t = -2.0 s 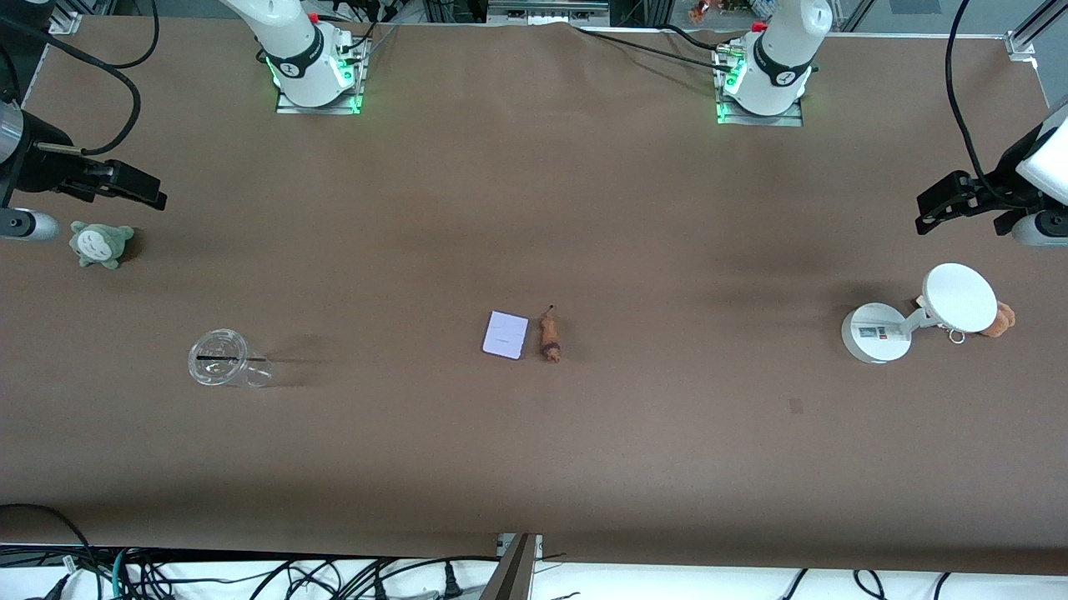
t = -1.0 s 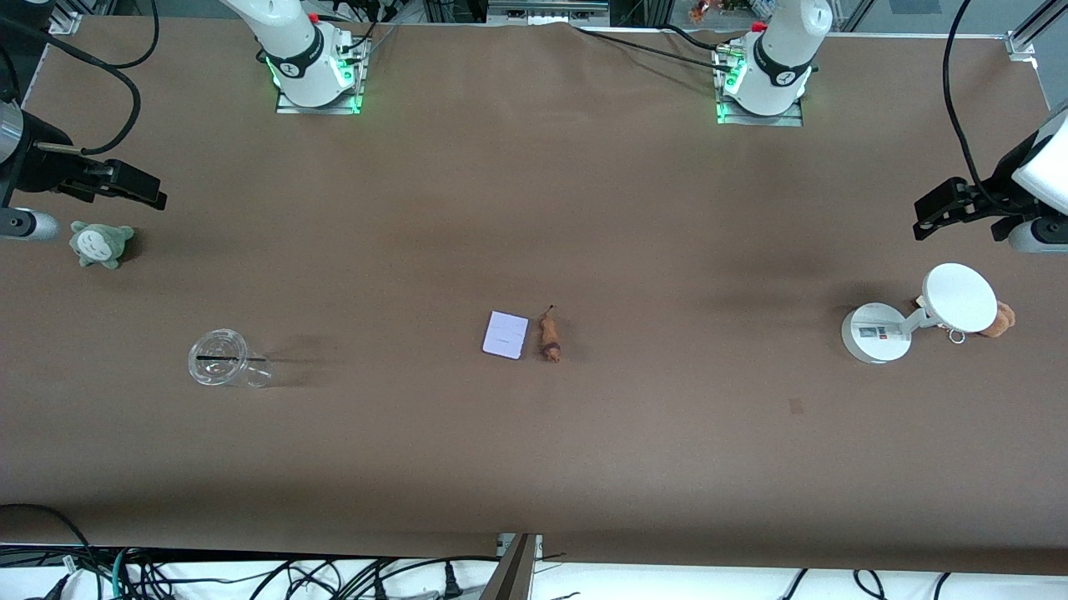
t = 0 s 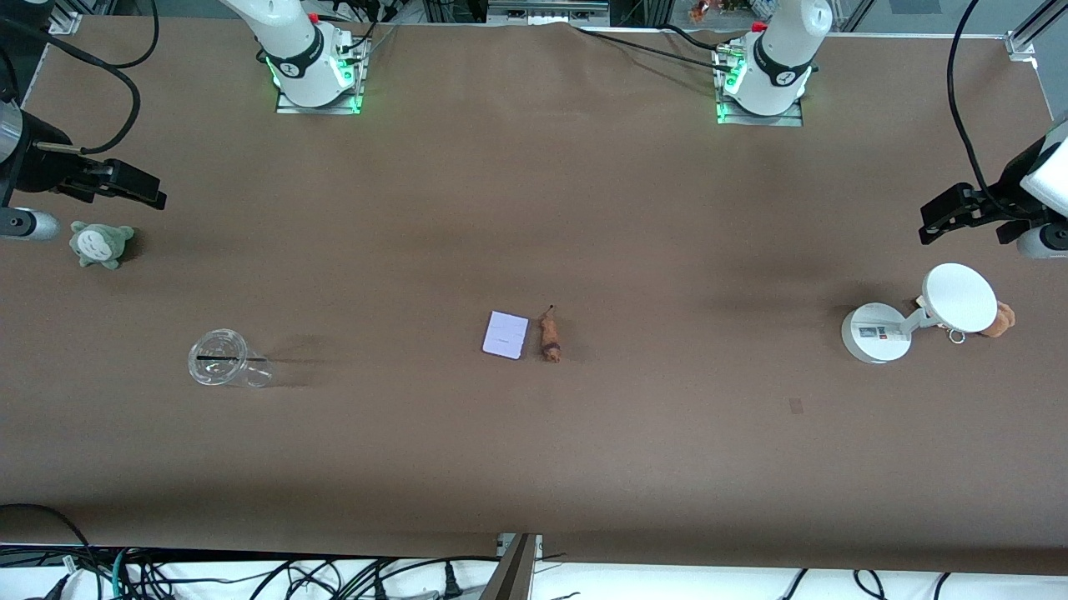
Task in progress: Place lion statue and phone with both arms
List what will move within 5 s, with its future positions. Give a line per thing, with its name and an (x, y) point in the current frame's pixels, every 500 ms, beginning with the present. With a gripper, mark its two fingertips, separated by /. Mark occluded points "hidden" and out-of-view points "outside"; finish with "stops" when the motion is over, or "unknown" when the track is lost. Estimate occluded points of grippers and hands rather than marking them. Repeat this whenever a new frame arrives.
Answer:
brown lion statue: (549, 337) (549, 337) (549, 337) (549, 337) (549, 337) (549, 337) hidden hidden hidden (606, 372) (694, 373)
robot's left gripper: (924, 237)/(996, 236) (916, 241)/(986, 240) (871, 246)/(936, 244) (750, 283)/(805, 272) (621, 307)/(669, 293) (541, 328)/(585, 312) (530, 346)/(572, 332) (532, 346)/(567, 335) (545, 351)/(561, 346) (606, 388)/(623, 384) (694, 386)/(712, 384)
robot's right gripper: (96, 197)/(161, 203) (96, 197)/(160, 203) (96, 197)/(160, 204) (96, 203)/(160, 210) (113, 217)/(175, 224) (122, 222)/(183, 229) (130, 223)/(190, 230) (174, 244)/(232, 250) (273, 281)/(326, 293) (358, 309)/(405, 327) (439, 327)/(480, 346)

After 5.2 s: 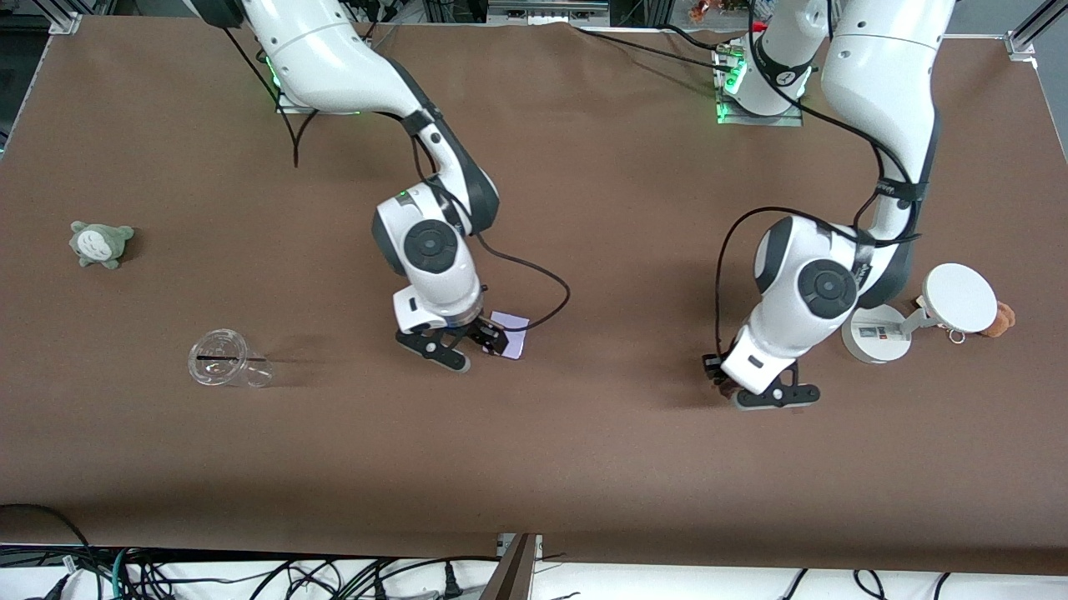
brown lion statue: (723, 373) (786, 355) (803, 355) stops
lavender folded phone: (506, 335) (506, 335) (506, 335) (506, 335) (506, 335) (506, 335) (505, 335) (485, 345) (397, 375) (350, 378) (315, 380)
robot's left gripper: (715, 379)/(733, 378) (777, 358)/(794, 357) (792, 356)/(809, 355) (790, 356)/(807, 355) (789, 356)/(807, 355) (781, 358)/(826, 357) (805, 341)/(854, 341) (861, 278)/(921, 279) (902, 247)/(971, 248) (904, 233)/(973, 237) (910, 198)/(979, 201)
robot's right gripper: (450, 331)/(491, 350) (473, 341)/(513, 358) (480, 340)/(521, 355) (486, 336)/(526, 350) (487, 335)/(528, 349) (487, 334)/(527, 348) (487, 335)/(526, 348) (466, 349)/(501, 360) (369, 377)/(409, 381) (323, 384)/(363, 383) (293, 385)/(332, 383)

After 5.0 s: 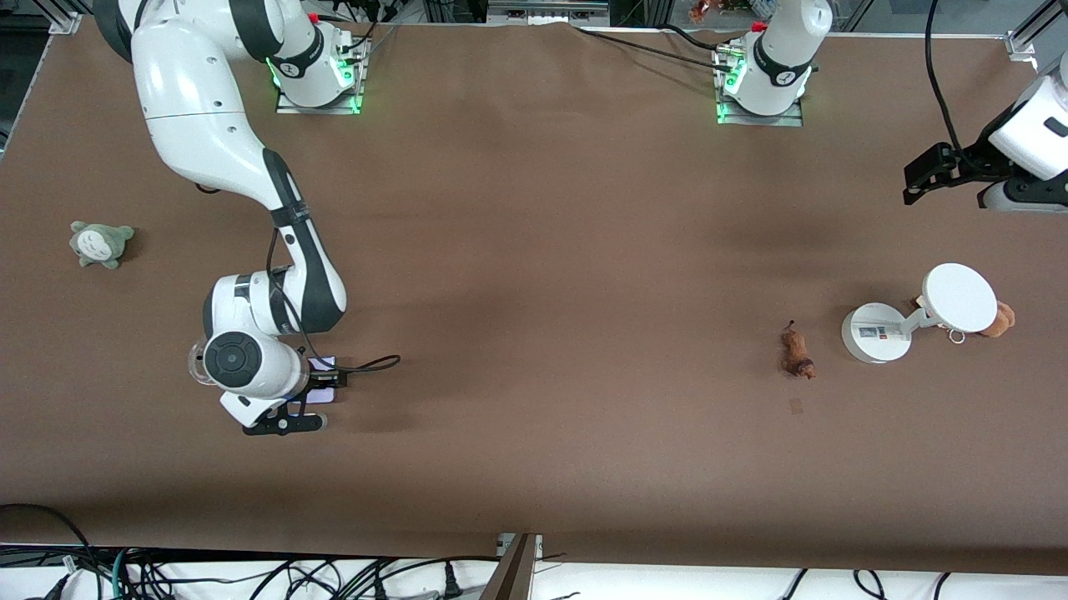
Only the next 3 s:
robot's left gripper: (908, 199)/(976, 202) (911, 207)/(979, 209) (930, 207)/(1001, 207) (926, 209)/(997, 210) stops
robot's right gripper: (293, 386)/(333, 384) (291, 382)/(330, 380) (290, 382)/(329, 380) (287, 382)/(328, 381) (267, 395)/(316, 393) (195, 330)/(255, 330) (129, 243)/(193, 250)

